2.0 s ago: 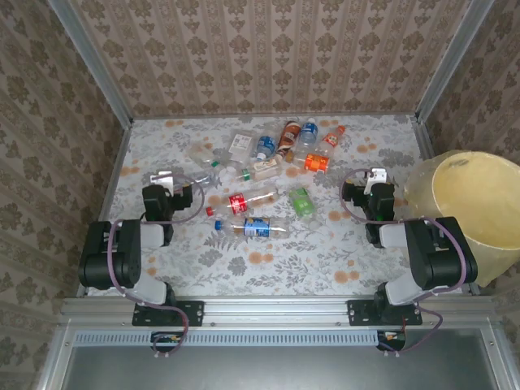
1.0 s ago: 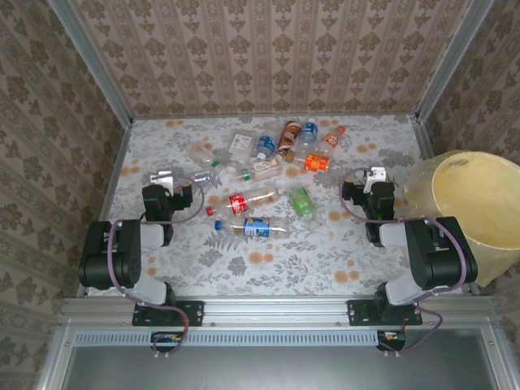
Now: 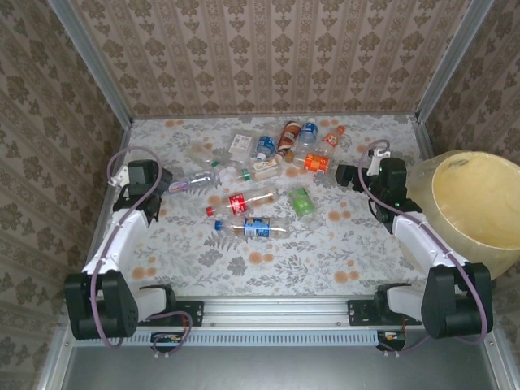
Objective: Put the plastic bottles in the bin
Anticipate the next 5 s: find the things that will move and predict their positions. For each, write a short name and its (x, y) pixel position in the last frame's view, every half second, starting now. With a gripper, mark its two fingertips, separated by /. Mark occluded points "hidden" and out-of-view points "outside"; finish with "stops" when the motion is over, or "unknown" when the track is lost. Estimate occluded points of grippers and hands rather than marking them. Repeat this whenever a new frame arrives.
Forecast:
clear bottle with white cap: (191, 183) (191, 183) (191, 183) (188, 183) (187, 182) (186, 181) (185, 182) (186, 176) (184, 181) (204, 164) (266, 158)
robot's left gripper: (141, 197)/(156, 172) (164, 203)/(166, 176) (178, 191)/(175, 170) (174, 190)/(174, 173) (165, 163)/(175, 149) (249, 143)/(261, 140) (175, 172)/(194, 150) (159, 186)/(174, 165) (168, 181)/(177, 169) (179, 159)/(189, 150) (266, 141)/(275, 138)
robot's right gripper: (343, 166)/(369, 170) (330, 169)/(354, 172) (329, 172)/(354, 174) (325, 172)/(351, 173) (314, 178)/(338, 180) (293, 173)/(311, 170) (292, 172)/(312, 169) (297, 174)/(318, 172) (299, 176)/(320, 174) (297, 177)/(317, 177) (271, 182)/(286, 180)

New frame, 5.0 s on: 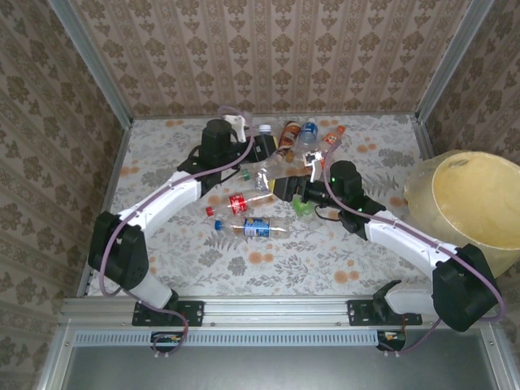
clear bottle with white cap: (266, 158) (281, 157) (306, 152) (414, 115) (486, 167) (454, 169) (441, 165) hidden hidden (424, 221) (424, 221)
yellow bin: (466, 214) (466, 214) (466, 214) (466, 214) (466, 214) (458, 211) (448, 207) stops
robot's left gripper: (267, 141)/(276, 138) (287, 137)/(294, 135) (276, 134)/(293, 129) (232, 132)/(258, 126) (238, 141)/(265, 135) (246, 139)/(272, 133) (236, 141)/(263, 133) (227, 145)/(255, 134) (197, 178)/(221, 159) (187, 206)/(204, 182) (185, 208)/(201, 183)
robot's right gripper: (271, 182)/(286, 180) (269, 170)/(279, 169) (294, 168)/(304, 167) (394, 134)/(413, 136) (464, 181)/(484, 191) (433, 171)/(448, 181) (422, 162)/(441, 176) (422, 161)/(444, 176) (413, 142)/(446, 158) (316, 155)/(346, 146) (291, 191)/(317, 182)

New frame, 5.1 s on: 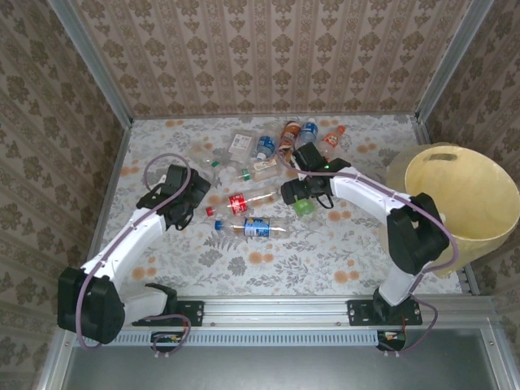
green-label bottle: (302, 202) (302, 202) (306, 200) (358, 160) (427, 148) hidden hidden hidden hidden hidden hidden
robot's left gripper: (184, 209)/(199, 184) (180, 211)/(195, 185) (184, 207)/(200, 182) (192, 201)/(208, 177) (196, 194)/(213, 171) (200, 190)/(217, 167) (201, 191)/(218, 169) (202, 193)/(220, 171) (201, 194)/(219, 172) (189, 191)/(206, 167) (180, 157)/(199, 136)
robot's right gripper: (290, 195)/(315, 187) (291, 205)/(313, 199) (298, 203)/(313, 199) (336, 150)/(353, 149) (435, 128)/(454, 136) (466, 171)/(485, 181) (473, 193)/(494, 202) (477, 197)/(501, 207) (471, 191)/(503, 203) (434, 156)/(474, 170) (373, 149)/(407, 152)

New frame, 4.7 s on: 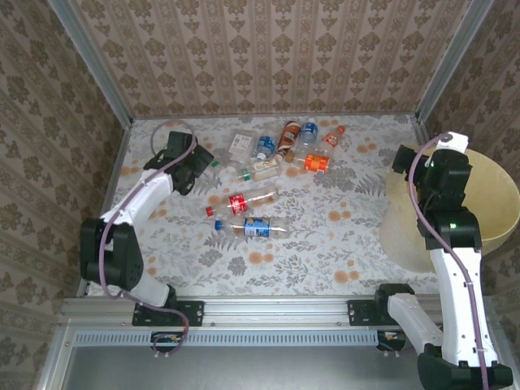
clear bottle with green cap: (202, 156) (202, 156) (202, 157) (201, 157) (205, 147) (219, 141) (262, 143) (279, 144) (284, 145) (311, 140) hidden
robot's left gripper: (187, 180)/(204, 157) (178, 148)/(197, 129) (187, 158)/(203, 142) (190, 159)/(201, 147) (189, 157)/(200, 147) (211, 132)/(224, 123) (266, 128)/(278, 123) (277, 126)/(287, 120) (274, 126)/(289, 118) (247, 109)/(269, 104) (224, 125)/(249, 116)
robot's right gripper: (411, 148)/(450, 159) (351, 156)/(382, 152) (338, 163)/(370, 154) (335, 166)/(367, 156) (329, 167)/(360, 157) (309, 161)/(336, 153) (278, 156)/(300, 152) (264, 152)/(283, 149) (267, 150)/(281, 147) (292, 146)/(308, 143) (360, 128)/(379, 127)

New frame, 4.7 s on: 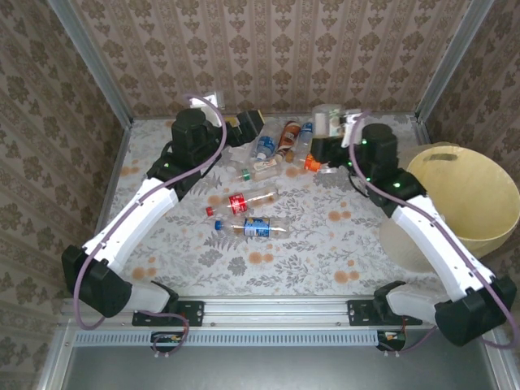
clear bottle with green cap: (327, 136) hidden hidden hidden hidden hidden hidden hidden (449, 227) stops
cream-label bottle with green cap: (262, 170) (262, 170) (262, 170) (262, 170) (262, 170) (262, 171) (262, 170) (262, 168) (261, 167) (259, 163) (261, 155)
robot's left gripper: (234, 118)/(258, 110) (225, 127)/(251, 119) (227, 132)/(255, 126) (221, 143)/(250, 140) (220, 154)/(248, 154) (223, 153)/(250, 156) (223, 156)/(250, 160) (246, 160)/(266, 172) (253, 158)/(268, 170) (252, 159)/(264, 168) (252, 154)/(263, 162)
robot's right gripper: (314, 138)/(331, 135) (384, 127)/(405, 128) (437, 162)/(461, 170) (458, 196)/(482, 205) (461, 202)/(492, 214) (453, 183)/(489, 202) (407, 143)/(440, 154) (334, 151)/(362, 148) (324, 154)/(353, 150) stops

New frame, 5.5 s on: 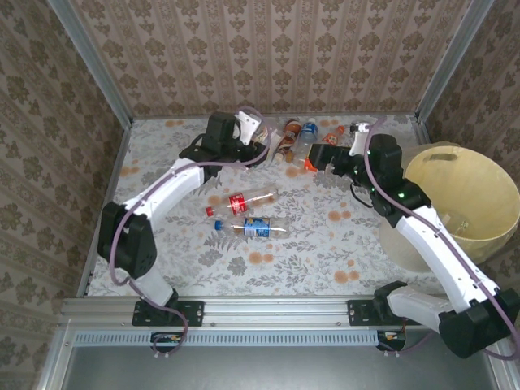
cream-label bottle with green cap: (262, 145) (280, 141) (287, 144) (292, 143) (325, 136) (402, 128) (448, 158) (452, 200) (452, 213) hidden hidden
robot's left gripper: (255, 140)/(267, 146) (277, 138)/(289, 148) (283, 137)/(294, 147) (282, 136)/(297, 149) (261, 128)/(287, 148) (234, 129)/(266, 137) (213, 133)/(246, 134) (200, 140)/(230, 133) (202, 145)/(232, 138) (202, 148)/(230, 140) (209, 147)/(235, 144)
robot's right gripper: (313, 146)/(339, 149) (288, 132)/(307, 141) (290, 131)/(303, 138) (291, 131)/(302, 136) (318, 121)/(332, 125) (401, 114)/(420, 119) (461, 134)/(487, 143) (448, 178)/(472, 185) (446, 195)/(476, 203) (444, 184)/(482, 197) (439, 162)/(479, 181)

